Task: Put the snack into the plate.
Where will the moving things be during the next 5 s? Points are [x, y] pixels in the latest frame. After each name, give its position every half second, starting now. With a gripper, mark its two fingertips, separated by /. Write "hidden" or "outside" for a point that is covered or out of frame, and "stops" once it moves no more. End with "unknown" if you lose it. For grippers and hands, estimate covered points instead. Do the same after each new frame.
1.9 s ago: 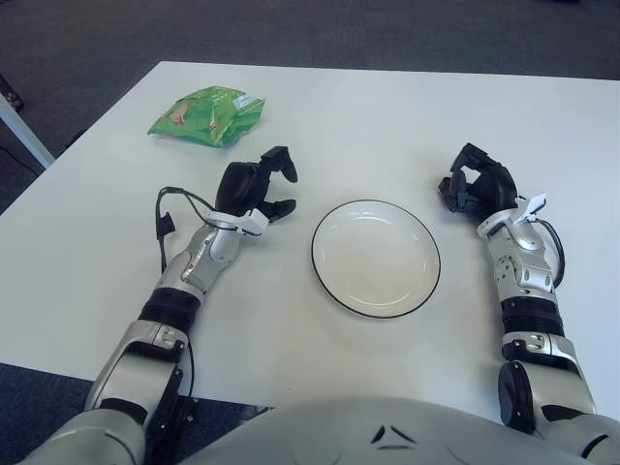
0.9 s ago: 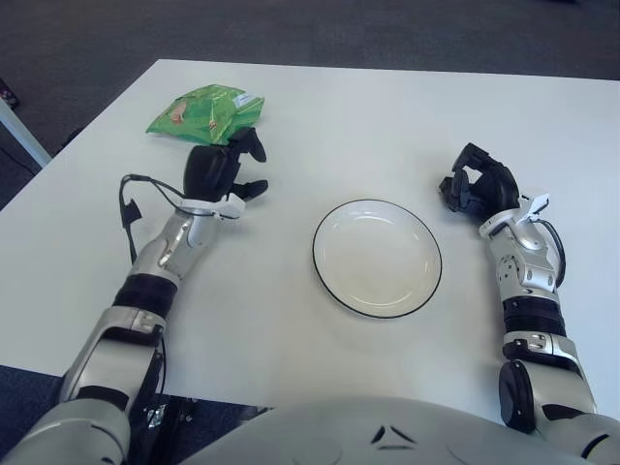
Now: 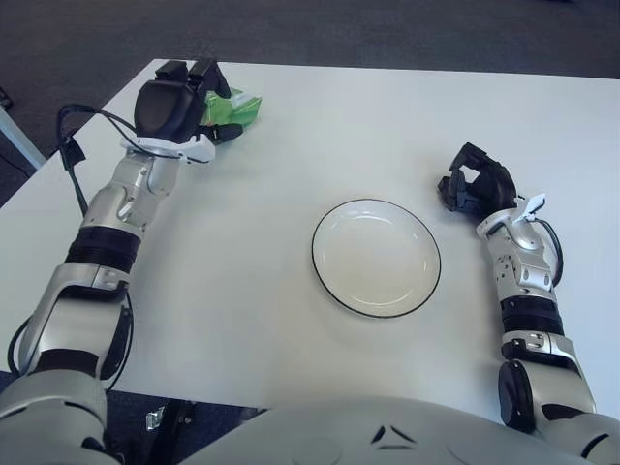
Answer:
green snack bag: [210, 116] [210, 116] [210, 116] [210, 116] [209, 116] [205, 116] [204, 115] [216, 121] [235, 135] [251, 148] [258, 154]
left gripper: [241, 129]/[229, 97] [223, 109]/[212, 55] [220, 117]/[221, 52] [226, 121]/[219, 62] [233, 124]/[222, 72] [240, 133]/[231, 92] [241, 139]/[234, 108] [242, 143]/[246, 115] [253, 155]/[261, 125] [267, 171]/[274, 135] [271, 171]/[277, 127]

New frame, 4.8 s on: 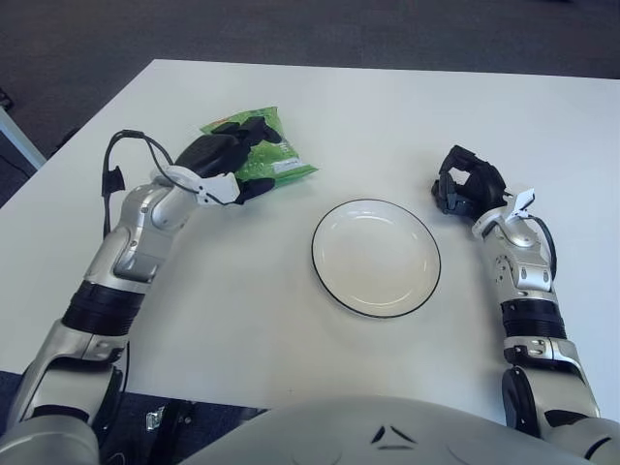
left gripper: [274, 181]/[280, 140] [267, 155]/[273, 108] [262, 137]/[269, 85] [261, 134]/[273, 81] [261, 133]/[274, 79] [256, 138]/[280, 82] [251, 144]/[287, 86] [246, 150]/[294, 90] [246, 155]/[297, 98] [244, 166]/[297, 114] [244, 173]/[297, 125]

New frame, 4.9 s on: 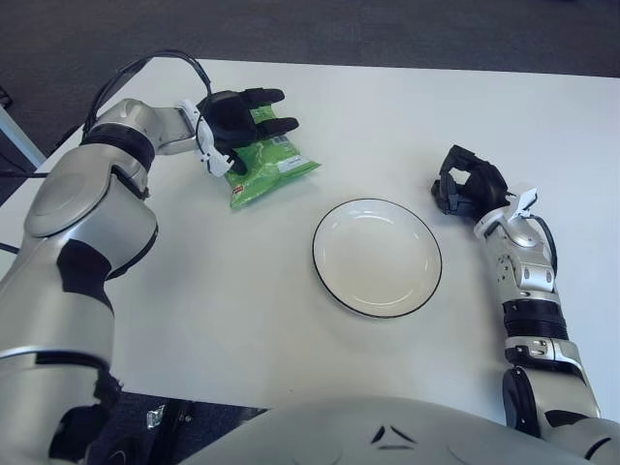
green snack bag: [261, 155] [263, 156] [257, 154] [252, 152] [252, 150] [261, 144] [278, 134] [300, 131] [330, 137] [361, 144] [384, 169]
left gripper: [244, 172]/[297, 123] [244, 176]/[296, 131] [253, 174]/[289, 131] [261, 172]/[281, 132] [264, 167]/[279, 129] [267, 157]/[285, 122] [277, 146]/[300, 112] [292, 142]/[322, 107] [315, 148]/[354, 110] [338, 154]/[385, 114] [354, 179]/[410, 141]
right gripper: [446, 173]/[441, 172] [448, 173]/[443, 172] [449, 173]/[444, 172] [451, 173]/[445, 172] [451, 173]/[446, 172] [452, 173]/[446, 172] [453, 171]/[447, 170] [454, 170]/[448, 168] [456, 169]/[450, 167] stops

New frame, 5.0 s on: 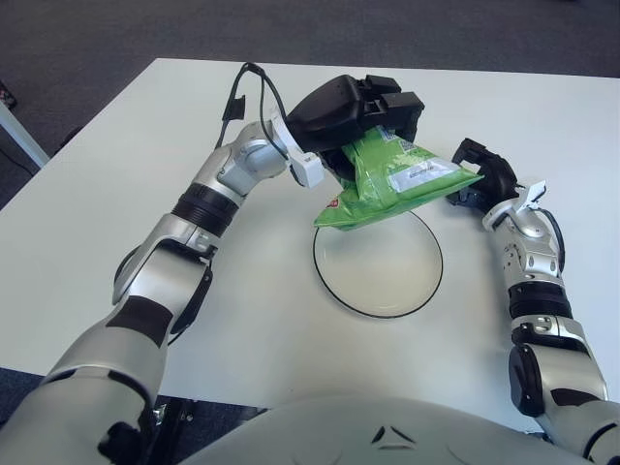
green snack bag: [384, 169] [381, 187] [381, 204] [382, 213] [382, 222] [383, 225] stops
left gripper: [354, 179]/[410, 141] [356, 196]/[413, 168] [357, 213]/[417, 197] [365, 223]/[420, 210] [372, 233]/[423, 223] [371, 241]/[417, 230] [356, 249]/[427, 230] [352, 251]/[453, 216] [345, 243]/[463, 199] [336, 219]/[447, 157] [330, 182]/[404, 96]
right gripper: [458, 167]/[452, 164] [457, 167]/[451, 165] [456, 165]/[449, 164] [454, 168]/[448, 166] [452, 171]/[446, 169] [451, 171]/[445, 170] [450, 171]/[444, 170] [443, 174]/[431, 168] [446, 187]/[426, 152] [439, 190]/[433, 152] [442, 177]/[442, 162]

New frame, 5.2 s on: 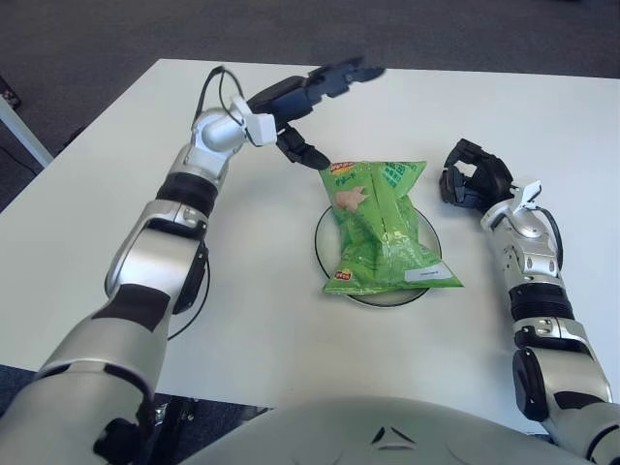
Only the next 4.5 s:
left gripper: [328, 166]/[384, 71] [315, 141]/[324, 69] [288, 148]/[283, 116] [277, 149]/[276, 134] [269, 143]/[275, 138] [268, 148]/[274, 143] [271, 150]/[276, 144] [276, 150]/[282, 144] [283, 148]/[289, 143] [288, 147]/[294, 142]
right gripper: [449, 170]/[445, 166] [450, 169]/[446, 166] [451, 170]/[446, 167] [451, 168]/[446, 166] [457, 166]/[453, 163] [470, 161]/[468, 158] [482, 155]/[481, 150] [482, 153]/[483, 148] stops

